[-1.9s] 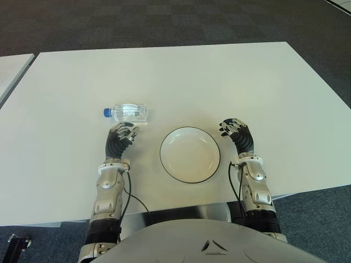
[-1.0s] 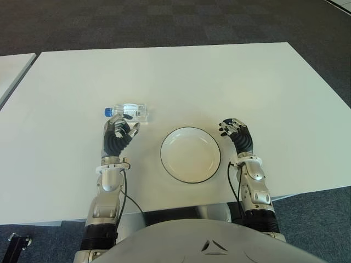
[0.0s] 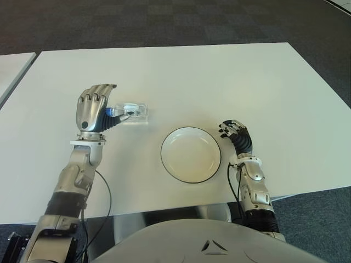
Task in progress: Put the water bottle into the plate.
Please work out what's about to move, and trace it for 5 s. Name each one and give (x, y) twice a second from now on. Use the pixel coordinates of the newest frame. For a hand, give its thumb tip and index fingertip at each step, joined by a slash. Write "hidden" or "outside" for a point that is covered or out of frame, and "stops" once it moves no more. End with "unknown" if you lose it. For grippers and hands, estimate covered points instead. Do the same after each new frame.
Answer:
clear water bottle with blue cap: (127, 113) (127, 113) (127, 113) (127, 113) (127, 113) (127, 113) (124, 113) (122, 113) stops
left robot hand: (133, 113)/(116, 86) (140, 108)/(123, 76) (145, 116)/(136, 85) (148, 124)/(144, 96) (150, 126)/(146, 101) (149, 123)/(144, 101) (143, 116)/(134, 99) (138, 109)/(125, 97) (134, 110)/(119, 99) (134, 113)/(119, 100) (134, 113)/(120, 100)

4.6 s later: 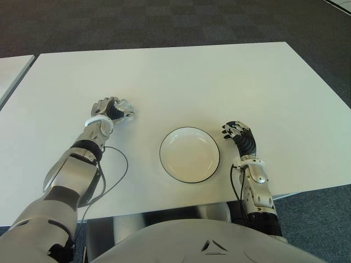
clear water bottle with blue cap: (119, 113) (119, 113) (119, 113) (121, 113) (124, 112) (139, 106) (156, 104) (174, 117) (182, 134) (189, 152) (188, 156)
left robot hand: (134, 113)/(120, 100) (134, 113)/(120, 100) (134, 113)/(120, 100) (137, 113)/(125, 100) (140, 113)/(131, 99) (156, 111)/(149, 94) (175, 112)/(168, 89) (190, 131)/(190, 105) (194, 151)/(200, 124) (198, 171)/(210, 144) (197, 177)/(210, 150)

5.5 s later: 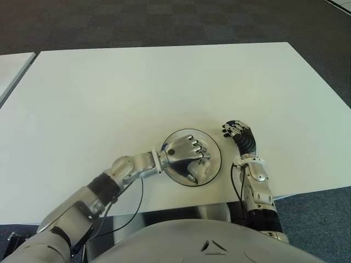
left robot hand: (197, 182)/(210, 157) (196, 182)/(212, 158) (196, 181)/(215, 157) (195, 180)/(219, 156) (195, 181)/(219, 155) (195, 183)/(219, 153) (196, 182)/(218, 151) (197, 180)/(218, 147) (197, 177)/(218, 144) (199, 173)/(219, 139) (204, 168)/(222, 132)

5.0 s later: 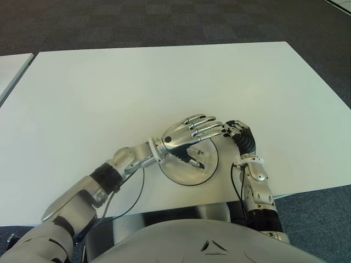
left robot hand: (204, 168)/(222, 132) (208, 164)/(223, 126) (192, 145)/(199, 113) (176, 127)/(174, 99) (161, 114)/(154, 91) (153, 121)/(150, 107) (146, 127)/(145, 122) (144, 130)/(141, 128) (140, 128)/(136, 125) stops

